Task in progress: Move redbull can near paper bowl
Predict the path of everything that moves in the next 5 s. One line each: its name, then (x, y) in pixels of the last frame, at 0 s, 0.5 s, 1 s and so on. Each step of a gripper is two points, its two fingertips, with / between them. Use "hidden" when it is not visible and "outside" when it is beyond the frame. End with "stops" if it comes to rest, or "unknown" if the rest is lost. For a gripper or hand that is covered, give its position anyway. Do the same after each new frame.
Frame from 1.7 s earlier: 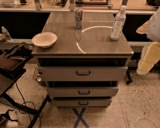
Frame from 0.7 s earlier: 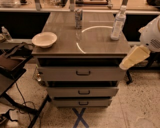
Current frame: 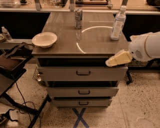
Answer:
robot gripper with yellow fingers: (107, 63)/(131, 38) (100, 45)/(129, 19) (98, 36)/(130, 11) (94, 31)/(128, 7) (85, 23)/(118, 2) (80, 17)/(111, 2) (76, 12)/(104, 1) (75, 10)/(100, 2) (71, 10)/(95, 3) (68, 12)/(91, 6) (67, 18)/(88, 13)

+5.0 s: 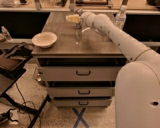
silver and blue Red Bull can: (79, 19) (79, 19) (79, 19) (77, 19) (76, 19) (76, 17) (79, 15) (79, 20) (74, 29) (70, 33) (68, 35)
robot gripper with yellow fingers: (67, 18)/(88, 13) (66, 19)/(87, 13) (68, 17)/(84, 12) (70, 16)/(80, 14) (71, 16)/(78, 14) (71, 15)/(79, 12) (73, 13)/(82, 10) (73, 18)/(83, 14) (68, 26)/(77, 22) (64, 31)/(73, 27) (62, 33)/(71, 29)

